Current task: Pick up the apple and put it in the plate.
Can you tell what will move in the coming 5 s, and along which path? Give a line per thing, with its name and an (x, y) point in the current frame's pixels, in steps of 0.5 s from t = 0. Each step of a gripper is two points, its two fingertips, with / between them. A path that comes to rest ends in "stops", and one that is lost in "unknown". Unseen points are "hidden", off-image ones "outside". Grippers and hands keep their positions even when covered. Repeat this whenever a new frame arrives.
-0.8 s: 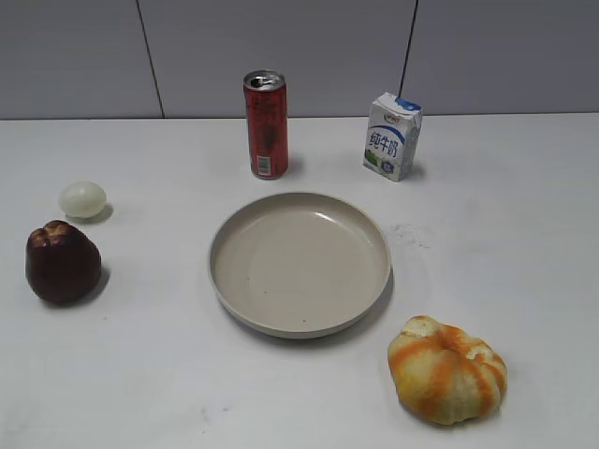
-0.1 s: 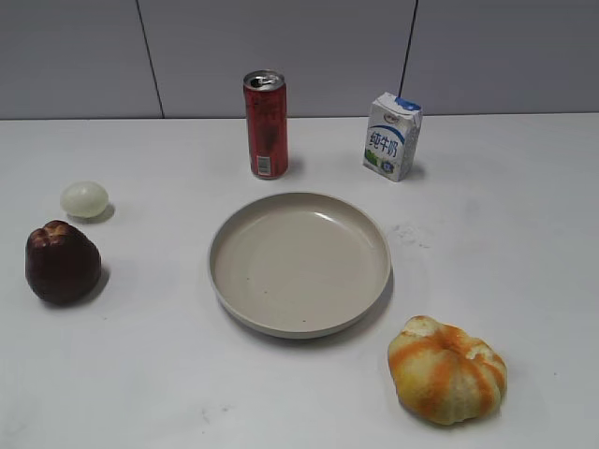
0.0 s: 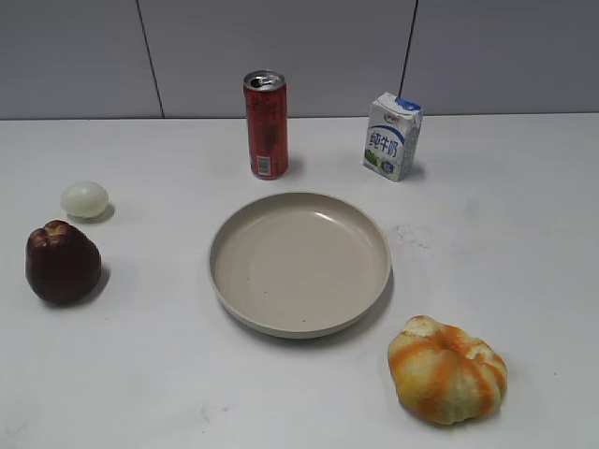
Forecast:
dark red apple: (63, 263) (63, 263) (63, 263) (63, 263) (63, 263) (63, 263) (63, 262) (61, 259) (107, 254) (224, 248) (296, 248)
robot's left gripper: outside outside outside outside/(6, 176) (7, 214)/(56, 219) (41, 227)/(86, 241) (39, 246)/(84, 259) (43, 256)/(85, 268) (76, 212)/(117, 227) (265, 184)/(300, 211) (285, 231)/(325, 263)

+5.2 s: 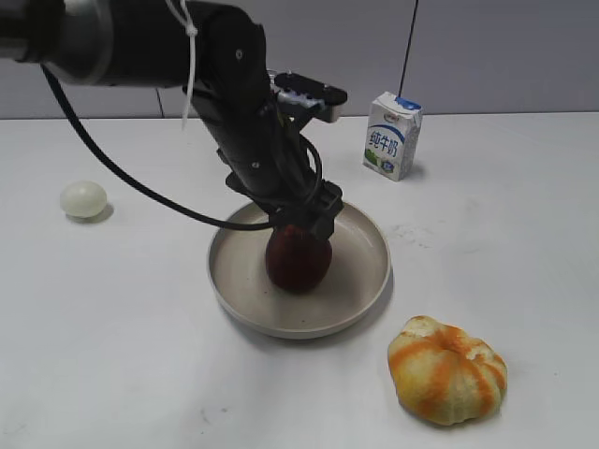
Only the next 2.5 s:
robot's left gripper: (290, 214)/(331, 244) (158, 139)/(205, 154) outside/(8, 192) outside outside outside

